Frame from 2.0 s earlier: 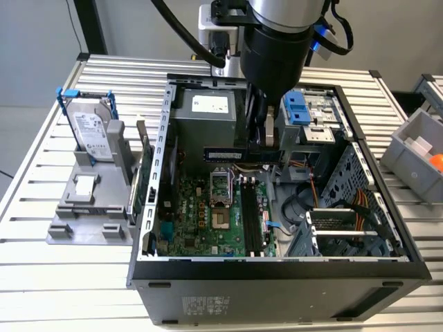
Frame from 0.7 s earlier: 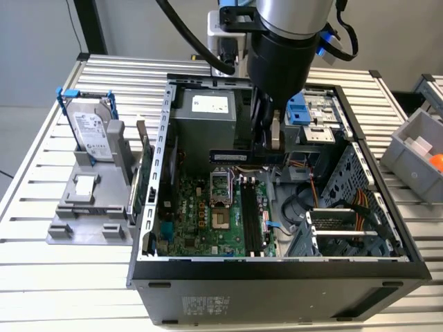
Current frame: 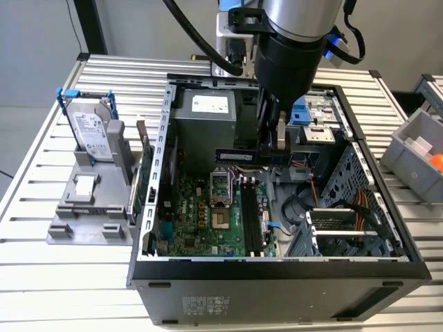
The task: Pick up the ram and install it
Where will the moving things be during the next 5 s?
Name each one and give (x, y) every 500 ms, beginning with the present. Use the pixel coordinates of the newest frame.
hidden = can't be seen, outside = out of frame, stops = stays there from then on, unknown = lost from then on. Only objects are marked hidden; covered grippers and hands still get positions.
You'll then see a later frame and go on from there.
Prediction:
RAM stick: (253, 157) (255, 157) (256, 157) (257, 158) (258, 158) (258, 159) (258, 159) (258, 160) (259, 160) stops

